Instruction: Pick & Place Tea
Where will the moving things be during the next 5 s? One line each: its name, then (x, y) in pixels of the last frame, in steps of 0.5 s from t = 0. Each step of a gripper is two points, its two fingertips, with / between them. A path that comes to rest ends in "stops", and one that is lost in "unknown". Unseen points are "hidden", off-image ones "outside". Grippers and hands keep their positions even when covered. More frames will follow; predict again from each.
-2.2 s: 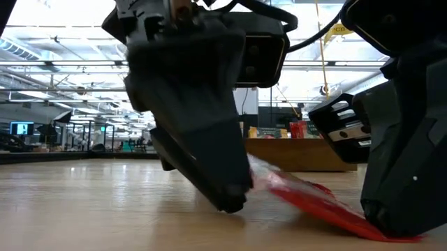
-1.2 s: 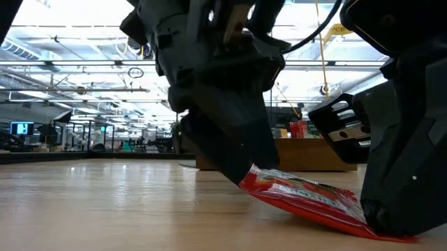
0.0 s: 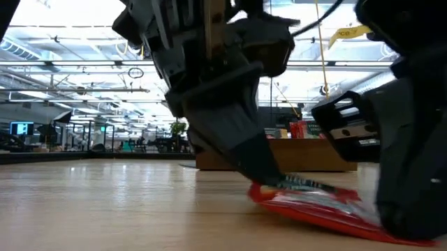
red strawberry tea packet: (330, 210) (319, 155) (308, 99) (306, 71) (320, 84) (316, 84) (312, 84) (318, 107) (322, 126) (322, 136) (323, 137)
robot's left gripper: (270, 187)/(270, 187) (290, 47)/(290, 47) (279, 22)/(279, 22) (272, 47)/(272, 47) (288, 57)/(288, 57) (287, 58)/(287, 58) (276, 41)/(283, 33) (253, 28)/(256, 10) (258, 40)/(263, 26) (251, 47)/(255, 36) outside
robot's right gripper: outside outside outside outside/(296, 16) (311, 54)/(298, 65) (303, 69)/(302, 70) (307, 70)/(307, 70) (322, 87)/(322, 87) (319, 114)/(319, 114) (319, 121)/(317, 122) (311, 74)/(307, 79)

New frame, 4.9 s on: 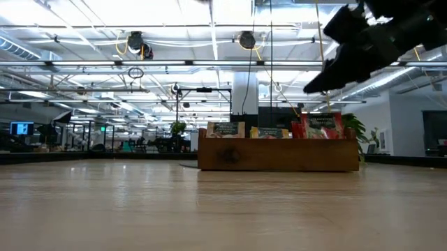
robot's left gripper: (217, 8)/(216, 4) (150, 32)/(150, 31) (132, 25)/(131, 25) (106, 21)/(105, 21) (105, 54)/(105, 54) (104, 54)/(103, 54) stops
robot's right gripper: (308, 86)/(304, 90) (340, 45)/(339, 45) (354, 38)/(354, 38) (366, 43)/(366, 43) (367, 51)/(367, 51) (359, 65)/(359, 65) (359, 60)/(359, 60) stops

